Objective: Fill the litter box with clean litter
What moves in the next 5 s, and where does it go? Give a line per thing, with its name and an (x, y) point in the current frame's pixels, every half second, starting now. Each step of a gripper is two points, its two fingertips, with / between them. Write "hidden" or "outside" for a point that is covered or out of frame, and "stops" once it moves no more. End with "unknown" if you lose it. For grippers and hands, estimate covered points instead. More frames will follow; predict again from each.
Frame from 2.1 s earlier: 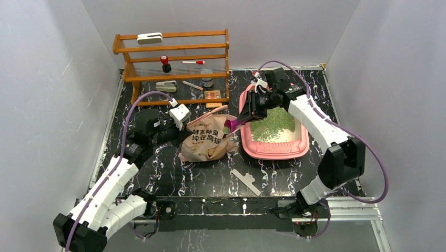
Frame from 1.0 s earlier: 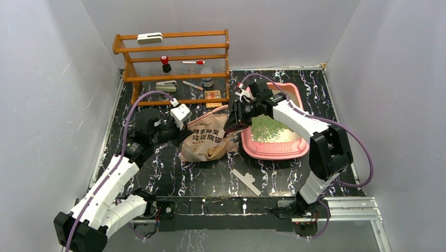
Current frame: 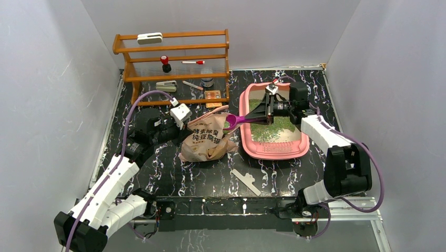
purple plastic scoop: (240, 120) (246, 122) (245, 123) (242, 126) (247, 125) (249, 124) (249, 125) (252, 123) (258, 121) (266, 117) (280, 108)
robot's right gripper: (245, 117)/(246, 119) (251, 118)/(252, 121) (250, 119)/(252, 121) (250, 120)/(251, 122) (254, 122)/(254, 125) (259, 119)/(259, 122) (255, 122)/(255, 125) (260, 120)/(260, 122) (269, 119)/(269, 122) (281, 115)/(281, 117) (293, 106)/(293, 109)

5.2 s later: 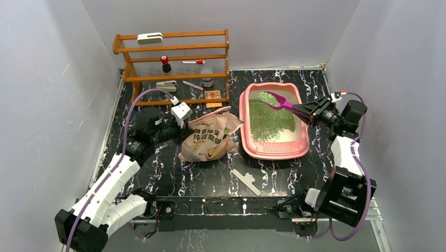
purple plastic scoop: (284, 105) (288, 106) (289, 104) (291, 102) (290, 111) (287, 131) (291, 132) (296, 131) (299, 123) (273, 106) (244, 121)
robot's right gripper: (293, 106)/(293, 109) (295, 107)/(295, 110) (293, 105)/(294, 108) (294, 99)/(296, 102) (300, 100)/(302, 103) (297, 119)/(299, 122) (287, 136)/(289, 139) (295, 133)/(298, 136) (305, 128)/(309, 131) (297, 108)/(301, 110) (265, 110)/(268, 112)

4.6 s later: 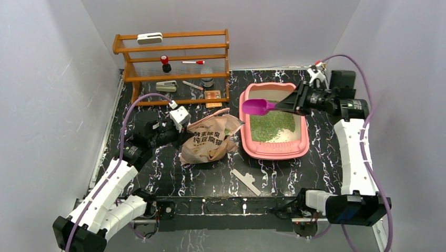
purple plastic scoop: (268, 107) (241, 123) (227, 130) (227, 130) (228, 131) (229, 131) (232, 128) (239, 123) (244, 123) (238, 126) (235, 122)
robot's right gripper: (276, 106)/(278, 107) (248, 124)/(251, 124) (224, 127)/(228, 126) (223, 135)/(227, 135) (231, 127)/(235, 126) (225, 131)/(227, 132) (234, 125)/(235, 127) (248, 117)/(248, 120) (250, 122)/(251, 125) (240, 125)/(243, 125) (236, 117)/(240, 118)

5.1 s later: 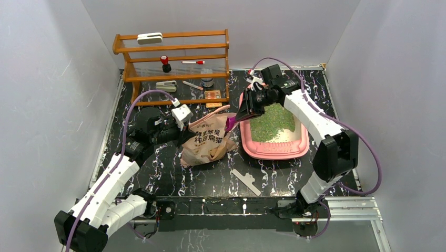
purple plastic scoop: (234, 122) (232, 121) (230, 120) (230, 122) (237, 121) (244, 119) (247, 120) (248, 121) (248, 123) (249, 125) (254, 126)
robot's right gripper: (236, 118)/(240, 119) (236, 116)/(239, 116) (223, 122)/(227, 122) (220, 125)/(223, 125) (224, 121)/(225, 123) (237, 117)/(238, 120) (251, 115)/(252, 117) (256, 118)/(257, 120) (255, 117)/(256, 120) (252, 120)/(253, 123) (257, 122)/(257, 124)

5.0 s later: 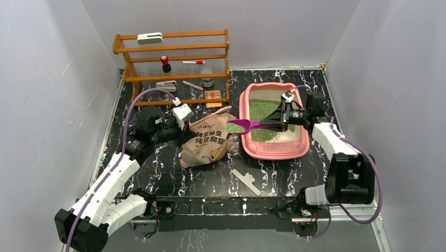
purple plastic scoop: (254, 126) (256, 125) (257, 123) (261, 119) (271, 112) (282, 108) (288, 108) (294, 109) (289, 109) (282, 111) (282, 125)
robot's right gripper: (260, 122)/(260, 125) (265, 121)/(265, 123) (267, 119)/(267, 121) (272, 116)/(272, 118) (285, 110)/(285, 112) (296, 108)/(295, 111) (301, 106)/(300, 109) (303, 109)/(303, 112) (292, 107)/(293, 110) (286, 115)/(288, 118) (286, 128)/(288, 131)

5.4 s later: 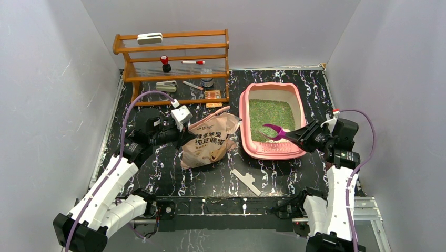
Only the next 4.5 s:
purple plastic scoop: (283, 135) (284, 123) (286, 111) (278, 104) (252, 114) (236, 122) (231, 124) (231, 121) (230, 124) (229, 128)
robot's right gripper: (287, 134)/(289, 137) (297, 135)/(300, 138) (309, 125)/(313, 128) (300, 107)/(303, 109) (271, 105)/(274, 107) (247, 116)/(250, 117) (232, 120)/(236, 120) (223, 129)/(226, 128) (232, 116)/(236, 115) (223, 129)/(226, 129)

